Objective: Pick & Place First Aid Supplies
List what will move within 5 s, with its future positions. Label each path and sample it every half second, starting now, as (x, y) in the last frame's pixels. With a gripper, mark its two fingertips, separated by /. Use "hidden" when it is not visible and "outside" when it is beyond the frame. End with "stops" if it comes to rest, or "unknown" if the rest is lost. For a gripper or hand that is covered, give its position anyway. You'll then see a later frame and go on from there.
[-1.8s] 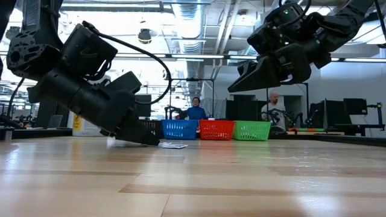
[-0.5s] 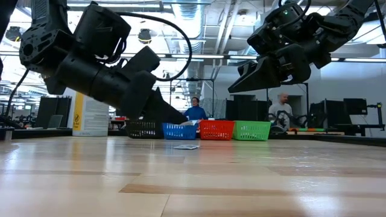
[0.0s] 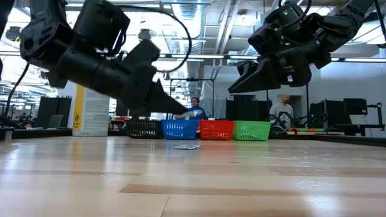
small white packet: (188, 114) (169, 72) (166, 72) (163, 73) (162, 73) (169, 71) (176, 61) (191, 61) (201, 60) (203, 57) (203, 55)
robot's left gripper: (187, 113)/(187, 113) (171, 70)/(171, 70) (155, 70)/(155, 70) (149, 78)/(149, 78) (159, 73)/(159, 73) (165, 85)/(165, 85) (173, 62)/(172, 62) (193, 66)/(193, 66) (200, 58)/(199, 58) (201, 55)/(201, 55) (202, 52)/(202, 52)
robot's right gripper: (235, 90)/(229, 90) (225, 83)/(222, 82) (226, 87)/(225, 86) (229, 88)/(229, 87) (232, 76)/(234, 73) (233, 75)/(234, 73) (225, 65)/(225, 63) (219, 64)/(218, 61) (218, 64)/(216, 61) (215, 53)/(213, 49) (214, 49)/(211, 46)

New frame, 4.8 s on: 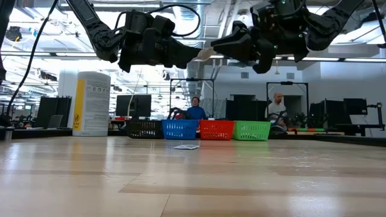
small white packet: (203, 54) (204, 56) (204, 58) (218, 80) (238, 99) hidden hidden hidden hidden hidden hidden
robot's left gripper: (202, 53)/(202, 53) (202, 52)/(202, 52) (203, 53)/(203, 53) (198, 73)/(200, 74) (193, 80)/(194, 81) (193, 80)/(194, 81) (195, 79)/(196, 79) (193, 87)/(194, 86) (188, 102)/(187, 99) (181, 108)/(179, 106) (182, 105)/(181, 104)
robot's right gripper: (213, 48)/(211, 44) (213, 49)/(212, 48) (213, 54)/(213, 54) (216, 74)/(216, 74) (242, 96)/(242, 96) (247, 99)/(248, 99) (246, 101)/(247, 99) (230, 94)/(230, 93) (222, 85)/(220, 85) (220, 74)/(217, 75) (221, 70)/(219, 71)

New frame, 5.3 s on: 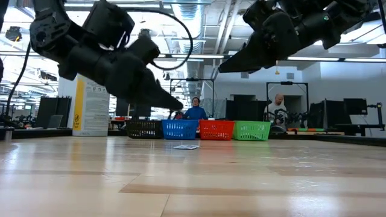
white packet with dark print: (186, 147) (188, 147) (194, 146) (194, 146) (194, 146) (191, 147) (187, 148) (186, 148) (200, 148) (207, 148) (206, 148)
robot's left gripper: (182, 106)/(181, 106) (189, 144)/(189, 148) (187, 157)/(189, 160) (187, 158)/(188, 159) (187, 159)/(187, 159) (188, 145)/(188, 145) (185, 129)/(185, 129) (185, 130)/(185, 131) (190, 160)/(191, 163) (192, 162)/(193, 162) (194, 157)/(194, 157)

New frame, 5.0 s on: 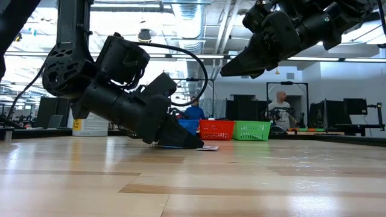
white packet with dark print: (206, 148) (198, 151) (203, 150) (207, 149) (208, 148) (193, 148) (193, 148) (200, 144) (190, 137) (177, 100) (162, 89)
robot's left gripper: (194, 157)/(194, 157) (200, 133)/(199, 134) (211, 154)/(212, 158) (208, 166)/(209, 169) (208, 167)/(208, 167) (192, 134)/(192, 134) (180, 142)/(178, 145) (180, 164)/(180, 166) (179, 150)/(179, 151) (175, 102)/(175, 102) (161, 87)/(161, 87)
robot's right gripper: (223, 71)/(222, 73) (223, 72)/(222, 74) (223, 72)/(222, 74) (223, 72)/(222, 75) (223, 73)/(222, 74) (222, 74)/(221, 75) (222, 73)/(221, 75) (222, 73)/(220, 74) (222, 73)/(221, 75) (218, 71)/(218, 69) (215, 73)/(215, 71)

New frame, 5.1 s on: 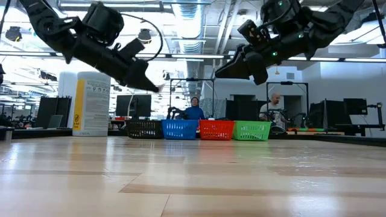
white packet with dark print: (159, 88) (148, 95) (148, 103) hidden hidden hidden hidden hidden hidden hidden hidden
robot's left gripper: (158, 90)/(158, 90) (144, 97)/(145, 97) (146, 93)/(146, 93) (142, 99)/(145, 99) (139, 109)/(142, 108) (145, 108)/(147, 107) (136, 81)/(138, 79) (119, 65)/(120, 63) (107, 67)/(108, 63) (106, 71)/(107, 69) (107, 70)/(108, 69)
robot's right gripper: (215, 75)/(215, 73) (220, 81)/(220, 79) (220, 77)/(220, 75) (218, 76)/(218, 75) (216, 74)/(215, 73) (215, 71)/(214, 69) (224, 64)/(224, 63) (243, 55)/(243, 56) (255, 59)/(256, 60) (274, 60)/(275, 62) (283, 78)/(284, 78)

